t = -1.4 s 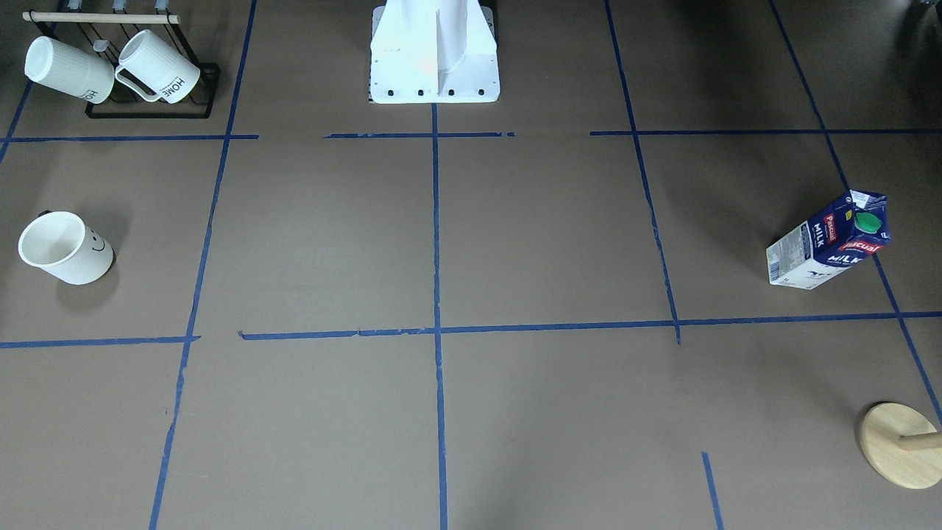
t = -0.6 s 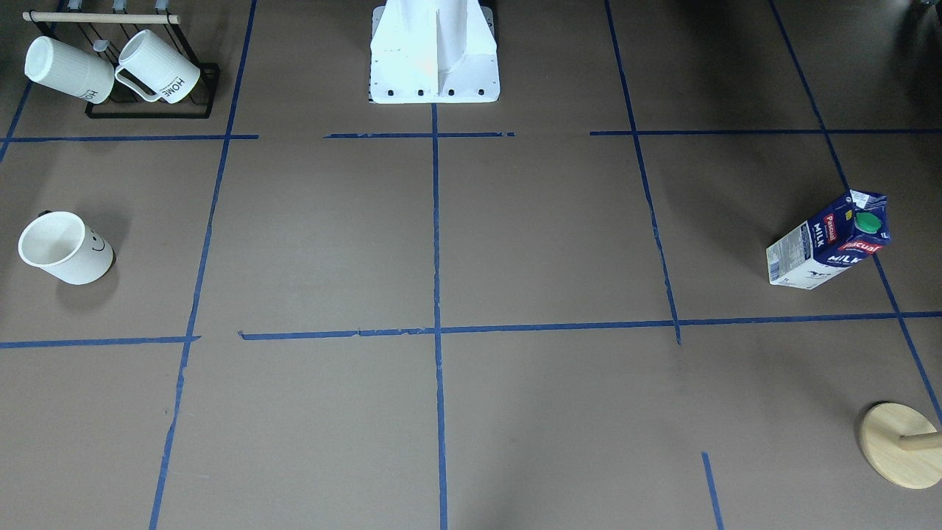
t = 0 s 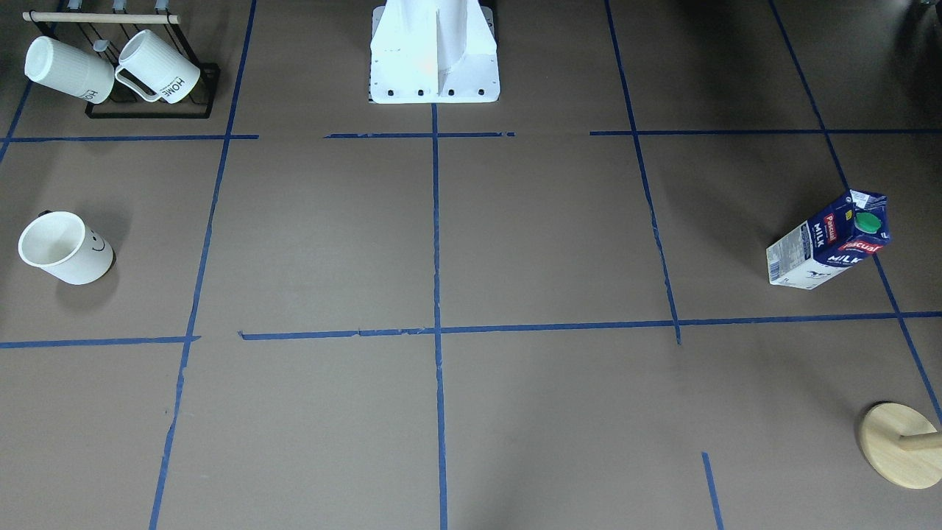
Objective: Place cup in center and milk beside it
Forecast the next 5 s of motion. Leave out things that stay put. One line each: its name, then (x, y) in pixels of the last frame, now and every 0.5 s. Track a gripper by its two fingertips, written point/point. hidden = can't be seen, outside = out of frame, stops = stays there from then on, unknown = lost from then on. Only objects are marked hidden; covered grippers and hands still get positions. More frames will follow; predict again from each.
white cup with black handle: (66, 247) (66, 247) (66, 247) (66, 247) (66, 247) (66, 247) (66, 247) (67, 245) (69, 242) (75, 239) (222, 251)
robot's right gripper: outside outside outside outside (13, 234)/outside (39, 241)/outside (57, 247)/(3, 248) (56, 258)/(18, 258) (44, 256)/(40, 256) (54, 236)/(50, 236) (182, 234)/(178, 234)

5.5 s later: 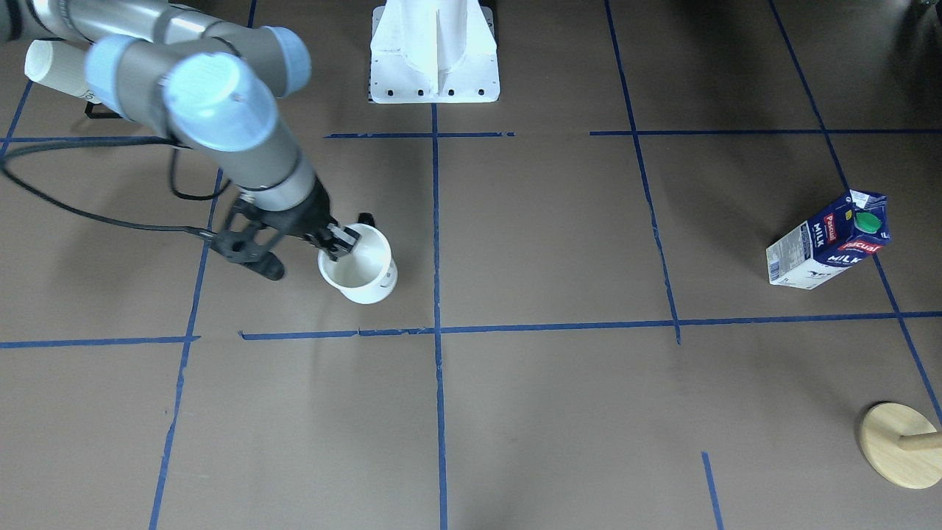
white cup with black handle: (358, 262) (404, 282) stops
robot's left gripper: outside outside outside outside outside outside outside (918, 208)/(863, 203) (898, 226)/(843, 221) (896, 241)/(841, 236) (880, 243)/(826, 239)
robot's right gripper: (333, 260)/(329, 258) (388, 282)/(385, 280) (398, 279)/(395, 277) (398, 277)/(394, 274) (411, 279)/(378, 259) (406, 272)/(361, 245) (360, 258)/(310, 235) (290, 245)/(234, 229) (224, 231)/(165, 218) (189, 224)/(130, 212) (170, 223)/(111, 210)

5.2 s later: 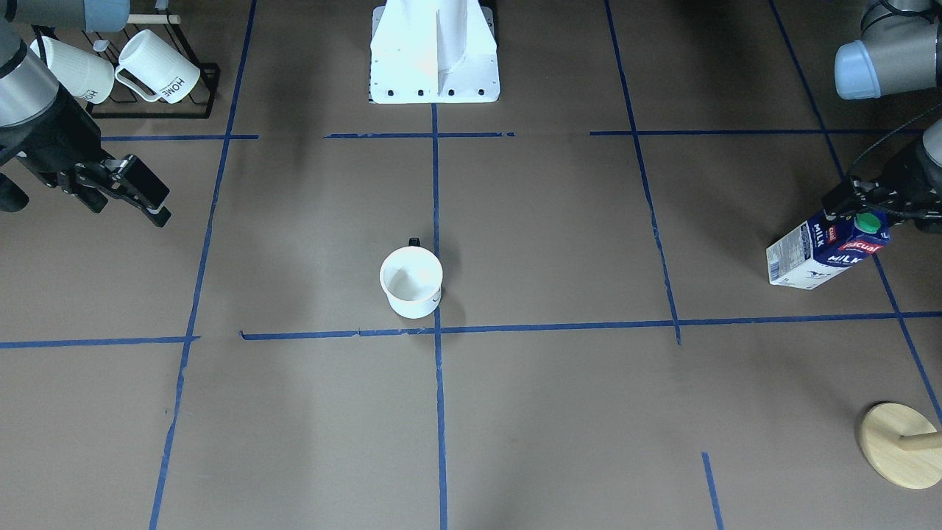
blue and white milk carton: (827, 241) (825, 236) (822, 231) (729, 220) (625, 220) (554, 242) (502, 259) (481, 268) (475, 274) stops
robot's left gripper: (876, 244)/(824, 239) (860, 246)/(834, 244) (858, 228)/(833, 226) (790, 204)/(762, 203) (637, 214)/(611, 215) (544, 248)/(517, 250) (499, 259)/(472, 261) (492, 270)/(465, 272) (505, 265)/(452, 269) (509, 259)/(447, 263) (573, 214)/(507, 214)
robot's right gripper: (164, 223)/(106, 210) (152, 221)/(93, 208) (127, 220)/(67, 208) (12, 203)/outside outside outside stops

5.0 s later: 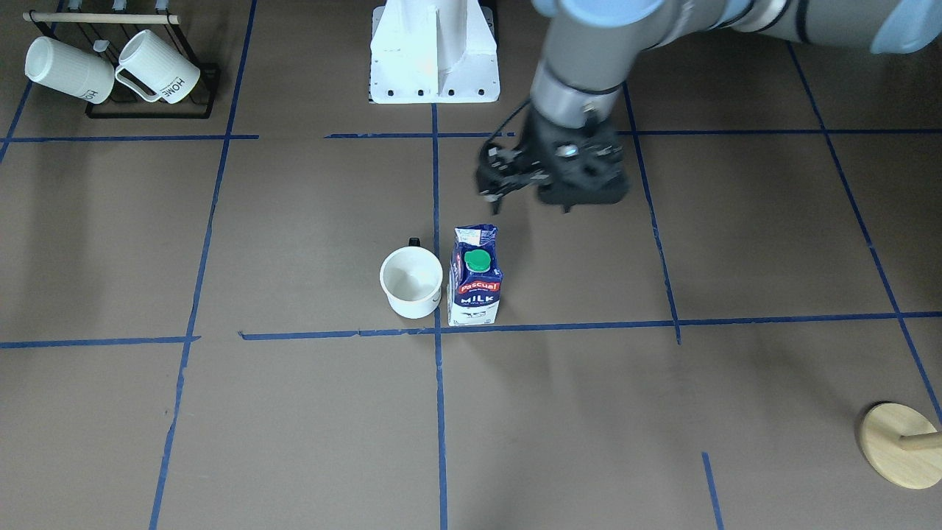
robot's left gripper: (587, 211)/(522, 210) (768, 197)/(705, 191) outside/(893, 193) outside outside outside outside stops

